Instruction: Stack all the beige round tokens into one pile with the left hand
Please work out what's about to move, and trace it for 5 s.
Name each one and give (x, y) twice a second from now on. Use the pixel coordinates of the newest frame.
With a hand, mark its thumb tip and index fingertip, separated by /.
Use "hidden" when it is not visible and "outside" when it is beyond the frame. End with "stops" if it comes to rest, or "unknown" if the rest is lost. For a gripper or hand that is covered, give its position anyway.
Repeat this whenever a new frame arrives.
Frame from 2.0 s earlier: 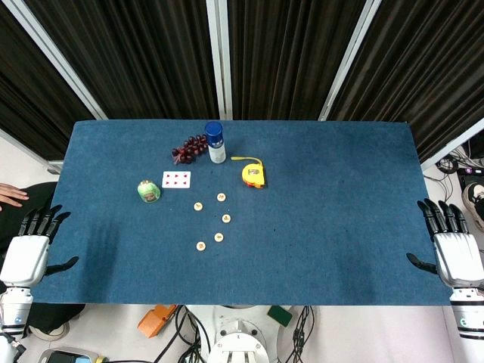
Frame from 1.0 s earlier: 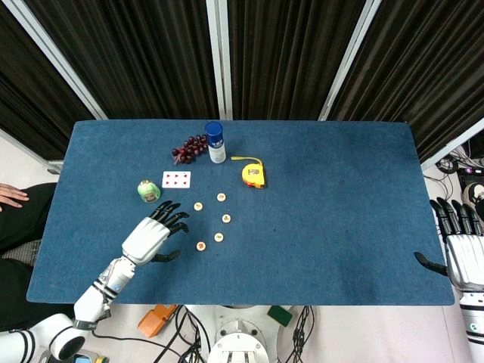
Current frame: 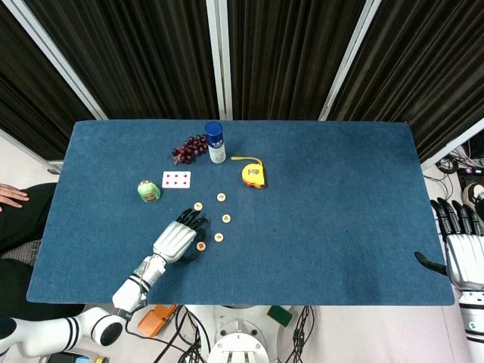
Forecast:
beige round token: (200, 246) (200, 245) (210, 236) (217, 236) stops
left robot hand: (198, 251)/(202, 240) (197, 250)/(200, 239) (206, 241)/(211, 230) (213, 240)/(217, 230) (215, 241)/(219, 230) (215, 241)/(219, 231) (214, 241)/(218, 231) (215, 240)/(220, 229) (221, 235)/(229, 219) (228, 225)/(233, 208) (226, 224)/(230, 212)
right robot hand: (415, 253)/(432, 200) (416, 253)/(433, 200) (417, 254)/(435, 202) (420, 255)/(439, 203) (420, 254)/(439, 203) (421, 254)/(440, 203) (422, 255)/(441, 203) (423, 255)/(442, 204) (425, 256)/(445, 204) stops

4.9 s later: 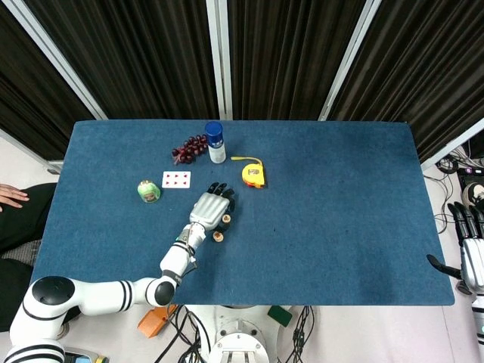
beige round token: (226, 219) (225, 217) (222, 218) (220, 232) (218, 235) stops
left robot hand: (226, 225)/(231, 212) (224, 223)/(228, 211) (220, 224)/(224, 212) (217, 237)/(221, 226) (215, 240)/(219, 230) (214, 240)/(219, 229) (214, 241)/(219, 229) (208, 226)/(212, 212) (201, 214)/(203, 201) (198, 212)/(199, 200) (198, 213)/(199, 201)

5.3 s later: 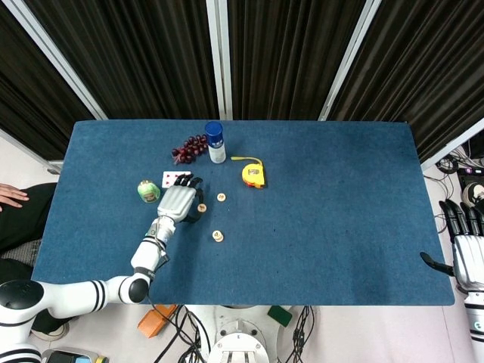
beige round token: (202, 208) (216, 227) (220, 234) (217, 234) stops
beige round token: (221, 197) (221, 197) (221, 197) (221, 197) (221, 197) (221, 197) (221, 197) (221, 197) (221, 197) (222, 197) (219, 210)
left robot hand: (199, 214)/(201, 203) (213, 233)/(217, 221) (217, 240)/(220, 229) (214, 240)/(217, 228) (213, 241)/(216, 227) (214, 230)/(218, 213) (216, 208)/(218, 192) (218, 203)/(220, 189) (219, 203)/(221, 191) (219, 203)/(221, 192) (216, 215)/(218, 204)

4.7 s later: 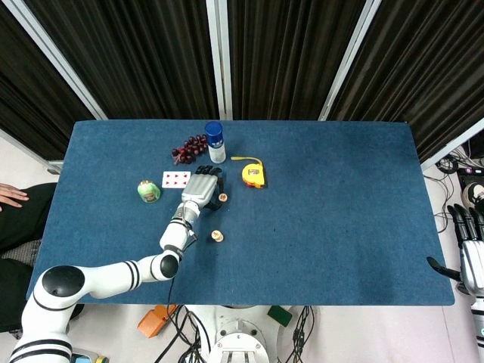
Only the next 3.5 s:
beige round token: (223, 197) (217, 218) (217, 230) (216, 234) stops
left robot hand: (220, 203)/(222, 192) (213, 223)/(216, 213) (213, 236)/(215, 224) (212, 240)/(214, 229) (212, 240)/(215, 228) (211, 240)/(215, 226) (184, 225)/(188, 204) (94, 232)/(85, 201)
right robot hand: (427, 258)/(448, 206) (421, 256)/(440, 204) (422, 257)/(441, 206) (422, 258)/(441, 206) (422, 259)/(441, 206) (422, 259)/(442, 206) (427, 259)/(446, 206) (419, 259)/(436, 206)

